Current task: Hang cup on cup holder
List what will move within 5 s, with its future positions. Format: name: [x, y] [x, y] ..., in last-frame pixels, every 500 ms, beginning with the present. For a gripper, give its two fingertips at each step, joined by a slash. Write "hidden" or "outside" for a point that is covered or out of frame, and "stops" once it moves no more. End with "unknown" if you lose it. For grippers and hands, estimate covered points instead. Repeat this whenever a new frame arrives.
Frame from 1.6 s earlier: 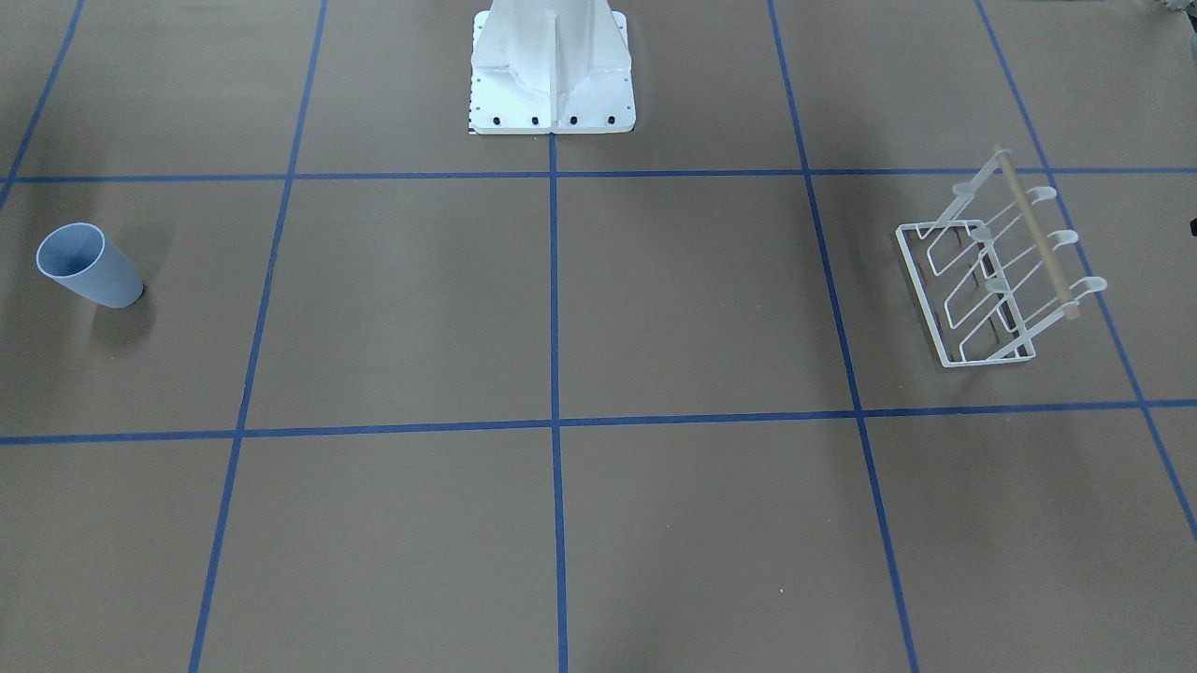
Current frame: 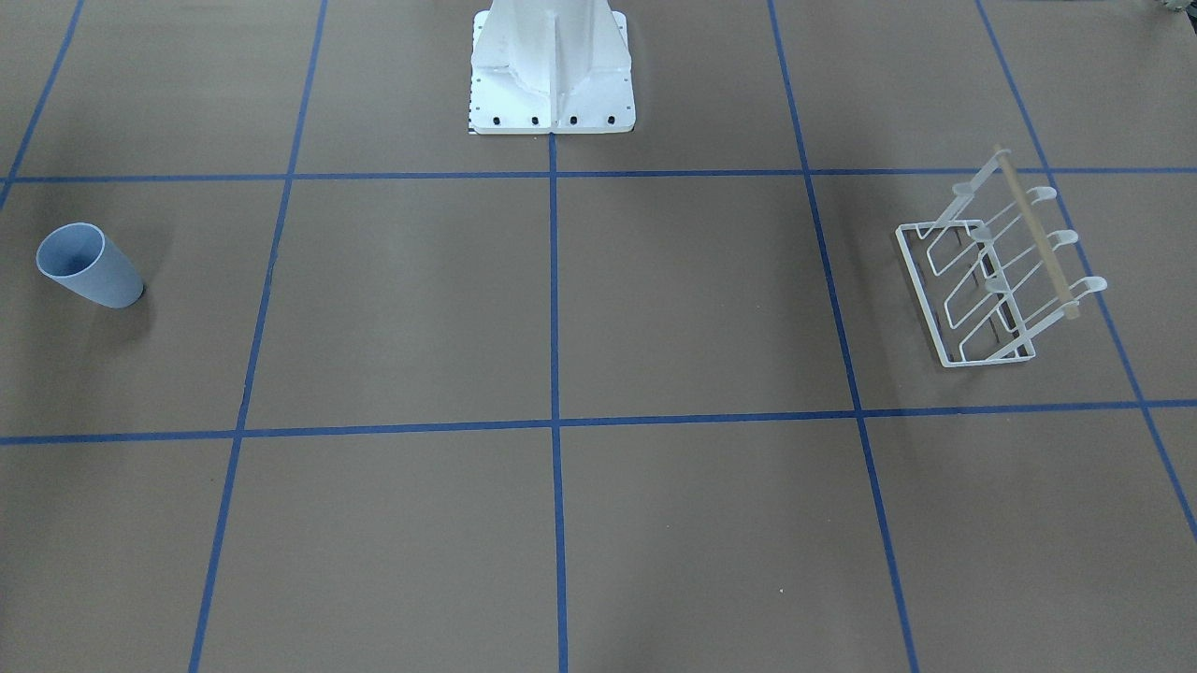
light blue cup: [90, 265] [90, 265] [90, 265] [91, 265] [96, 265] [102, 264] [134, 279] [170, 296] [227, 250] [297, 164] [391, 76]
robot's left gripper: outside outside outside outside outside outside outside outside [1158, 258]/[1091, 208] [963, 209]/[919, 144] [788, 136]/[765, 57]
robot's right gripper: outside outside [25, 254]/outside [70, 246]/[3, 274] [75, 256]/[52, 266] [65, 267]/[62, 268] [67, 306]/[64, 308] [113, 317]/[109, 319] [169, 263]/[166, 265] [247, 183]/[245, 187] [357, 98]/[356, 102]

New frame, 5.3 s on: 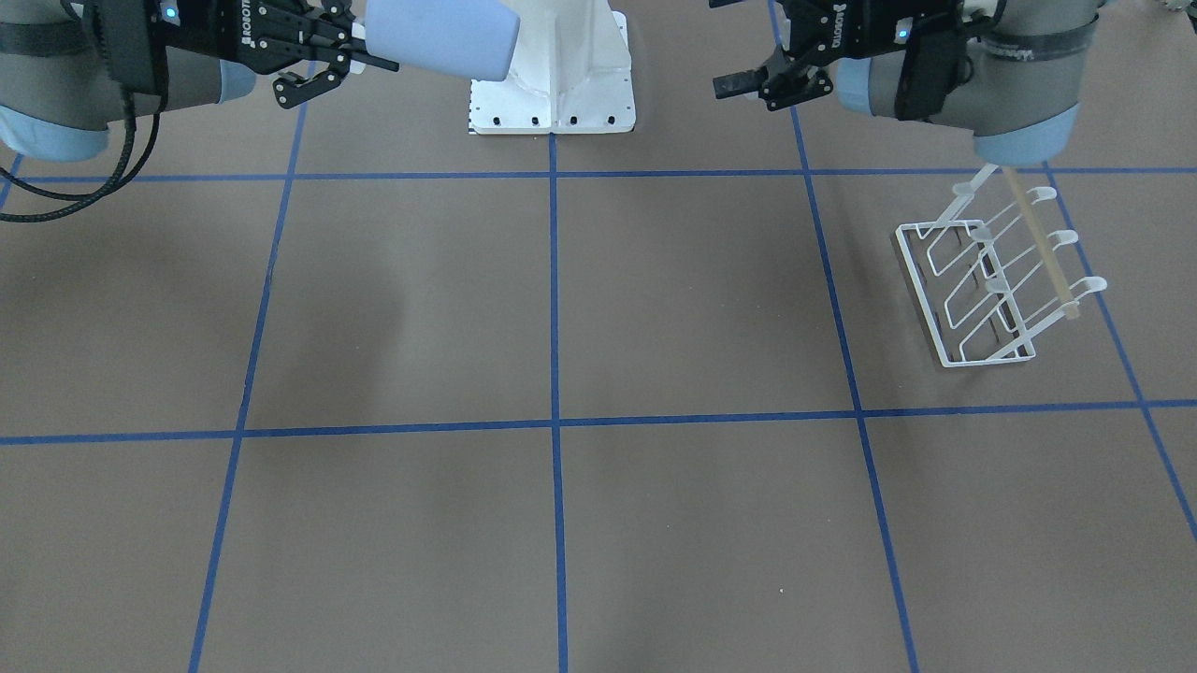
light blue cup: [440, 32] hidden hidden hidden hidden [575, 0] [580, 0] [584, 0] hidden hidden hidden
robot's left gripper: [712, 90]/[703, 5] [651, 35]/outside [633, 25]/outside [629, 23]/outside [622, 19]/outside [620, 16]/outside [620, 15]/outside [618, 3]/outside [618, 1]/outside outside [632, 16]/outside
robot's right gripper: [401, 58]/[401, 63] [464, 9]/[465, 14] outside/[510, 1] outside outside/[535, 3] [546, 7]/[545, 11] [550, 5]/[549, 10] [551, 4]/[551, 10] outside/[531, 55] [488, 28]/[475, 120] [392, 150]/[357, 221]

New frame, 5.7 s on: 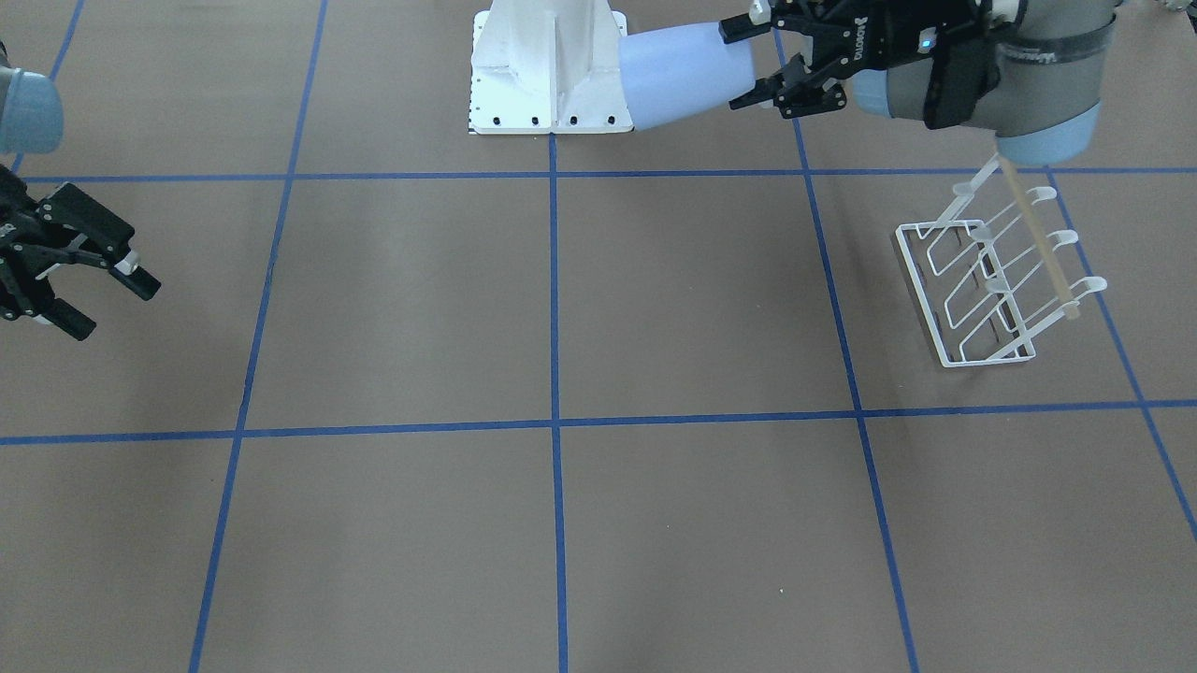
light blue cup: [685, 75] [803, 117] [896, 166] [969, 221] [1003, 245] [1031, 263] [1026, 261] [1016, 256] [1011, 263] [1010, 289] [1005, 315]
robot's left gripper: [727, 101]/[720, 42] [840, 135]/[817, 78] [975, 168]/[943, 115] [1033, 219]/[990, 178] [1069, 245]/[1020, 213] [1091, 260]/[1038, 238] [1108, 247]/[1047, 236] [1070, 245]/[1012, 235] [1060, 252]/[1002, 241] [1059, 281]/[1003, 271] [1051, 312]/[998, 302]
robot's right gripper: [156, 295]/[96, 333] [15, 335]/outside outside outside outside outside outside stops

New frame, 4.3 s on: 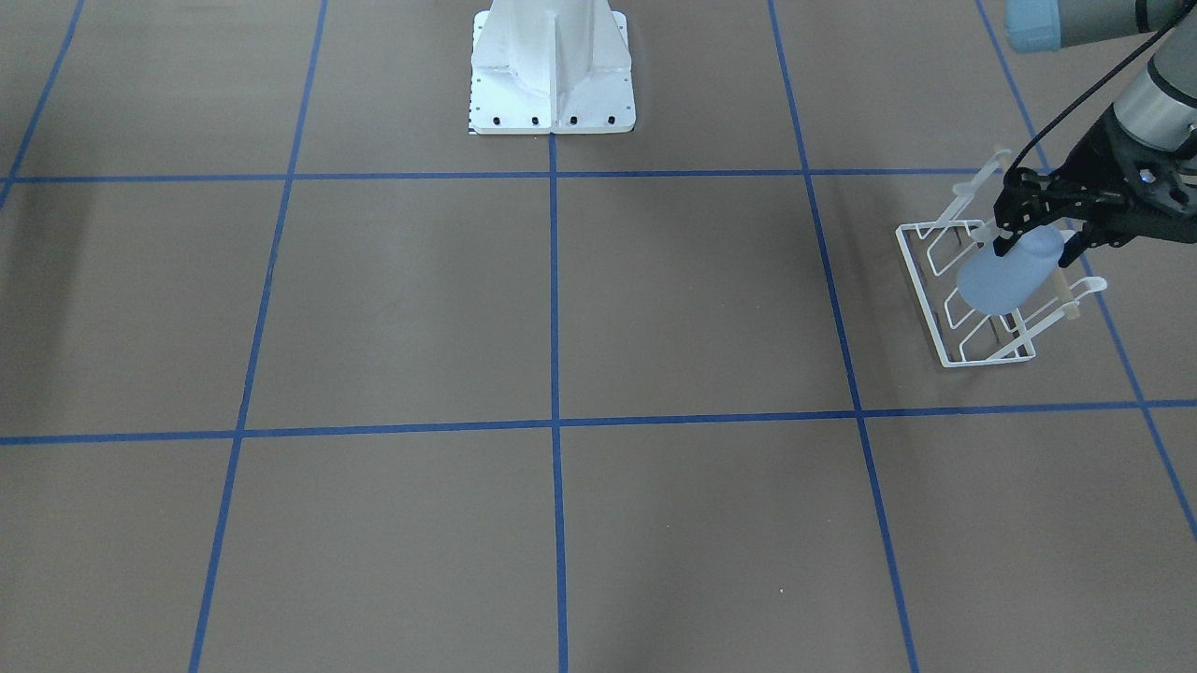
light blue cup: [1010, 271] [1010, 309] [997, 317] [982, 320] stops
robot's left gripper: [1059, 263]/[1002, 253] [1058, 303]/[1003, 293] [1040, 313]/[988, 302] [1028, 314]/[977, 303] [1038, 318]/[965, 300] [1108, 324]/[1026, 306] outside outside outside stops

